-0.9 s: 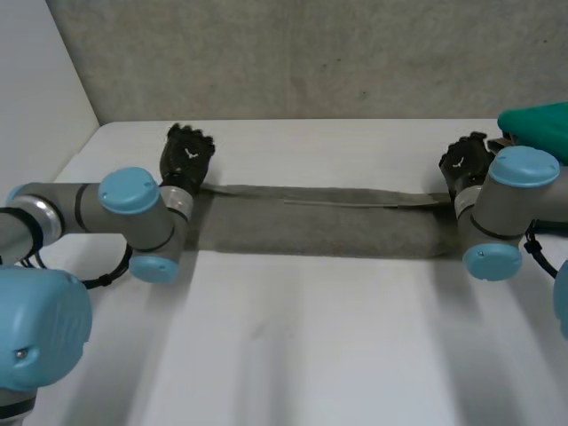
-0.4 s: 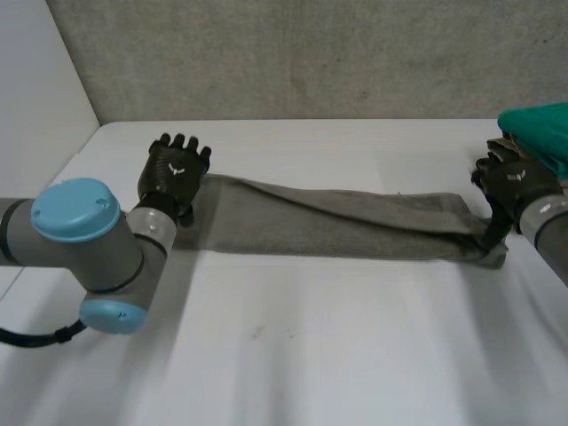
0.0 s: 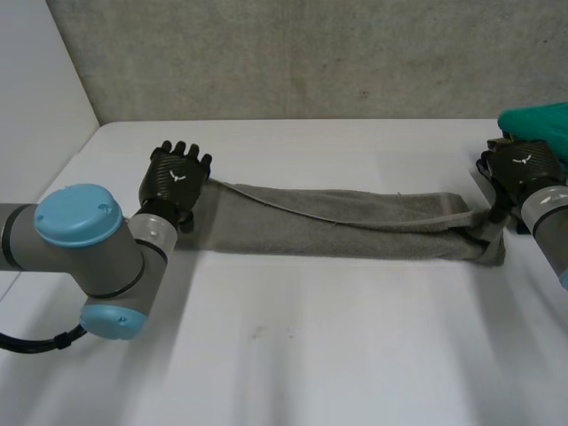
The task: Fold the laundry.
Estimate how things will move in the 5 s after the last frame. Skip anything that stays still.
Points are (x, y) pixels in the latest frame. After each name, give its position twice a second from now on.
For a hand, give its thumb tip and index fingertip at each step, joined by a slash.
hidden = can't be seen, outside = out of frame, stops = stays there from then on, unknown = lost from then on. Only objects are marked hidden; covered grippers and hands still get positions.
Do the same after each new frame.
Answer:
gray towel: (328, 223) (328, 223) (326, 203) (350, 185) (328, 196) (294, 141) (272, 167) (271, 209) (271, 217) (261, 209) (256, 198)
left robot hand: (188, 227)/(208, 157) (190, 225)/(209, 159) (199, 221)/(217, 155) (204, 202)/(218, 148) (143, 141)/(149, 122) (139, 87)/(144, 70) (140, 180)/(146, 163) (128, 253)/(138, 234) (134, 251)/(144, 230) (145, 183)/(158, 161) (157, 132)/(168, 108)
right robot hand: (493, 220)/(479, 169) (482, 242)/(470, 224) (475, 154)/(461, 130) (479, 86)/(471, 56) (491, 143)/(482, 124) (462, 62)/(455, 40) (430, 163)/(415, 139) (461, 262)/(432, 215) (438, 281)/(414, 219) (298, 269)/(286, 190) (271, 264)/(270, 211)

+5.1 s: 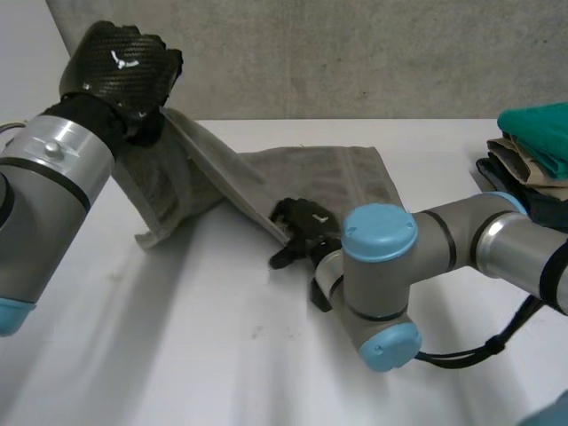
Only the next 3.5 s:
gray towel: (256, 195) (245, 195) (291, 238) (290, 79) (284, 163) (287, 277) (310, 259) (315, 255)
left robot hand: (159, 123)/(169, 99) (121, 123)/(126, 104) (129, 197)/(132, 181) (93, 51)/(98, 41) (127, 176)/(134, 160) (109, 308)/(123, 289) (157, 230)/(168, 211) (167, 238)/(190, 180)
right robot hand: (272, 264)/(273, 218) (398, 207)/(400, 183) (486, 199)/(471, 179) outside (435, 206)/(422, 179) (490, 298)/(458, 269) (474, 233)/(455, 208) (477, 260)/(455, 199)

